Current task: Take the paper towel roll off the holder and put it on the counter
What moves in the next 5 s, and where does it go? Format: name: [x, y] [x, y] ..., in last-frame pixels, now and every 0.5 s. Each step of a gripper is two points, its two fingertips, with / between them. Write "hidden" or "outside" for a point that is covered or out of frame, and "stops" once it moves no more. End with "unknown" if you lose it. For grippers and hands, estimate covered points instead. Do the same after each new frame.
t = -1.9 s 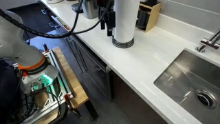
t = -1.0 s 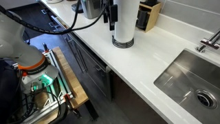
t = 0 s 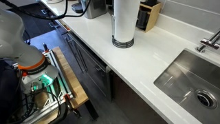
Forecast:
black robot gripper: outside [118, 3]/[113, 0] [119, 7]/[113, 2] [117, 8]/[112, 4] [117, 9]/[111, 4] [119, 6]/[112, 2] [120, 5]/[113, 1] [122, 6]/[115, 2] [122, 7]/[116, 2] [122, 7]/[117, 2] [123, 6]/[118, 2]

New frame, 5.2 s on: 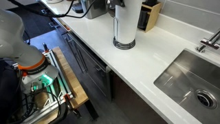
white paper towel roll: [128, 19] [128, 19] [128, 17] [128, 11] [129, 6] [129, 1] [130, 1] [130, 0] hidden hidden hidden
black robot gripper: [124, 6]/[119, 1] [124, 5]/[120, 1] [124, 1]/[120, 0] outside outside outside outside outside outside outside outside

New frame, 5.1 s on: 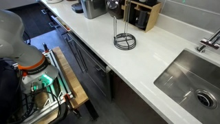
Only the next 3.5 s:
white paper towel roll: hidden hidden hidden [92, 1] [93, 6] [95, 15] stops

